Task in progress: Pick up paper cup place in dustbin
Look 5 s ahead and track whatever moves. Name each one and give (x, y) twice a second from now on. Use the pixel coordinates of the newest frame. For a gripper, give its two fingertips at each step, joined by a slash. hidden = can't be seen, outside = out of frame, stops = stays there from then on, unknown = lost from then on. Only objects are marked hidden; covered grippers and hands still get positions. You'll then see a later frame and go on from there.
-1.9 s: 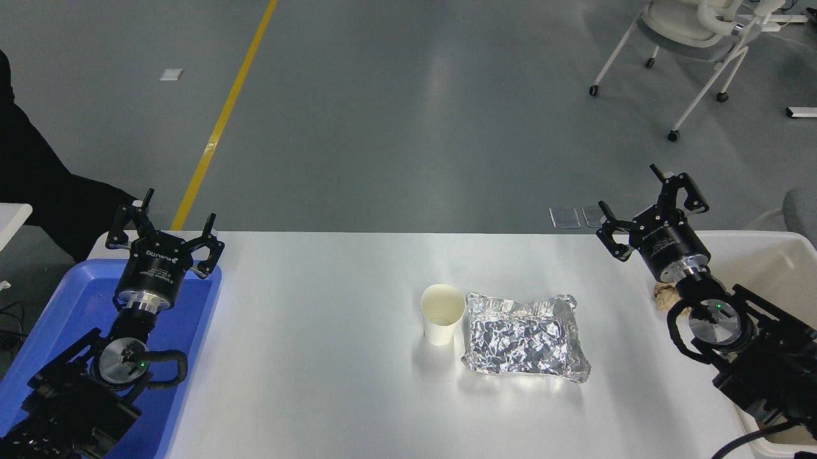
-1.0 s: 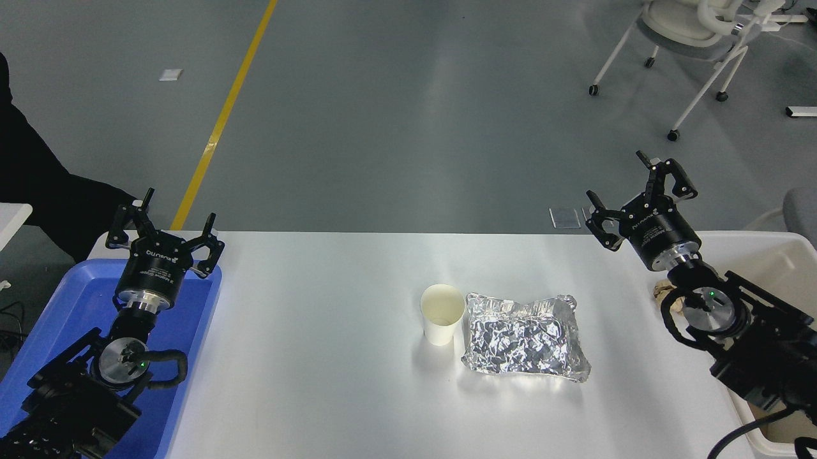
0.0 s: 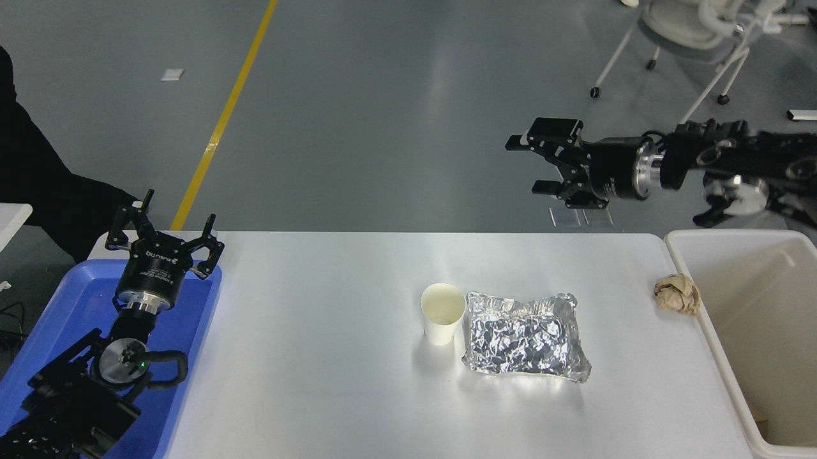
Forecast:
robot's right gripper: (509, 145)/(533, 186) (516, 209)/(559, 234) (534, 253)/(587, 274) (534, 258)/(596, 279) (577, 288)/(648, 291) (610, 286)/(680, 282) (642, 254)/(705, 249) (543, 269)/(597, 261) (443, 273)/(492, 270) (452, 281)/(496, 282) (456, 296)/(499, 299)

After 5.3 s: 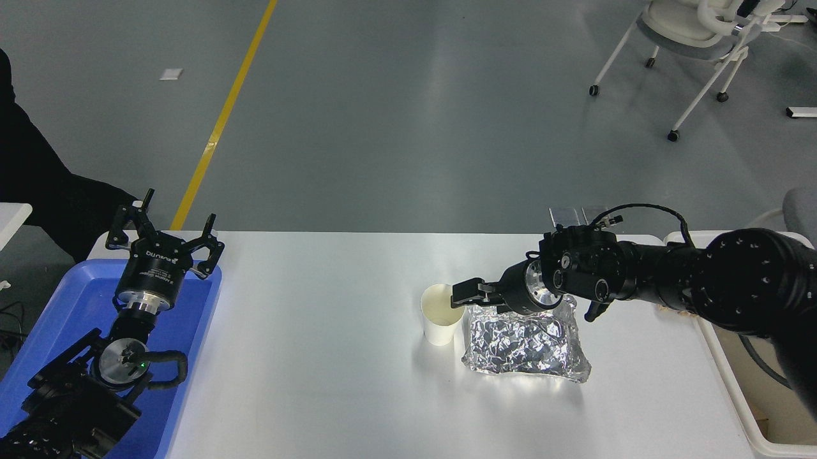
white paper cup: (442, 314) (443, 314) (446, 315) (423, 298) (406, 265) (428, 229) (524, 191) (720, 178) hidden hidden (814, 303)
robot's right gripper: (457, 304)/(499, 309) (466, 312)/(486, 314) (471, 310)/(471, 310) (450, 297)/(450, 297) (422, 261)/(422, 261) (457, 218)/(457, 218) (542, 175)/(542, 175) (777, 168)/(777, 168) outside outside outside

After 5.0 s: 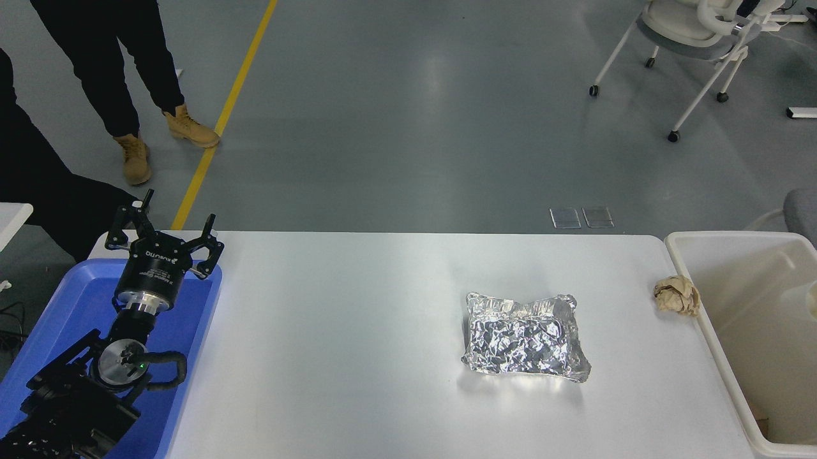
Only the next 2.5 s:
white paper cup: (814, 303) (777, 335) hidden hidden hidden hidden
robot's right gripper: outside (798, 316)/outside (797, 294)/outside (747, 214)/(799, 240) (602, 212)/(657, 218) (480, 265)/(542, 269)

